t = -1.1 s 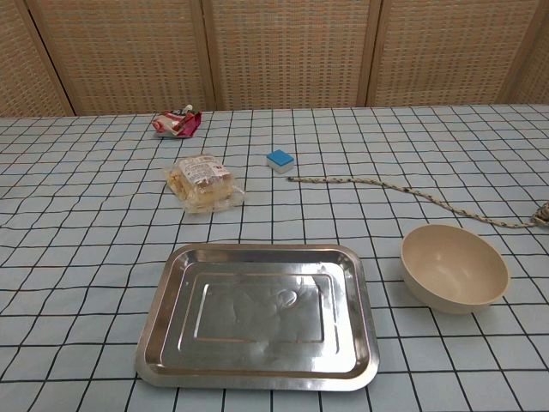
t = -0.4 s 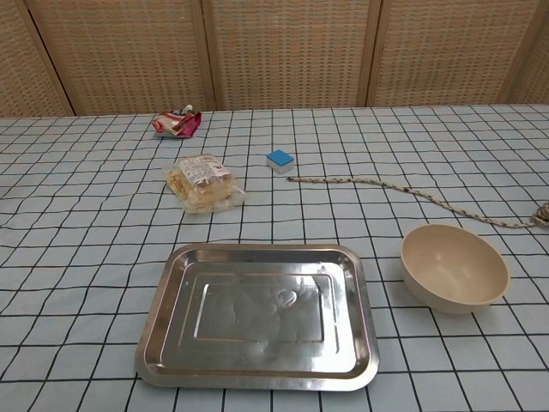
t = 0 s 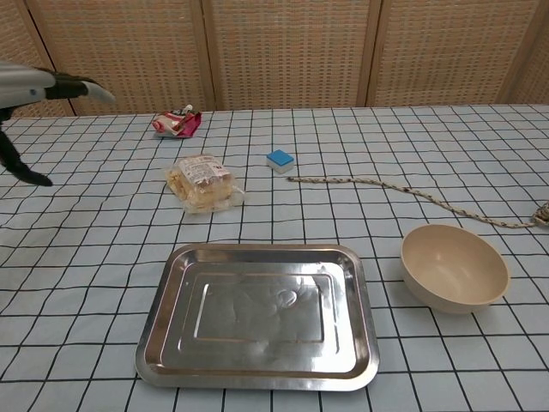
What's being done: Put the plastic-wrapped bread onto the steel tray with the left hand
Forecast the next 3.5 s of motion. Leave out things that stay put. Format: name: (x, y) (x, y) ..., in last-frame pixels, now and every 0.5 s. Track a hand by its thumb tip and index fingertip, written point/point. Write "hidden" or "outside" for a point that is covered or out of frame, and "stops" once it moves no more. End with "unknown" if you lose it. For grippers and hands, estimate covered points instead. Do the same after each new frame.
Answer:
plastic-wrapped bread: (202, 184) (202, 184) (202, 184) (199, 183) (209, 189) (242, 253) (251, 335) (251, 336)
left robot hand: (51, 183)/(114, 101) (142, 186)/(201, 131) (177, 204)/(229, 155) (178, 195)/(213, 160) (182, 194)/(223, 162) (206, 238)/(276, 187) (184, 262)/(267, 180) (136, 222)/(207, 128)

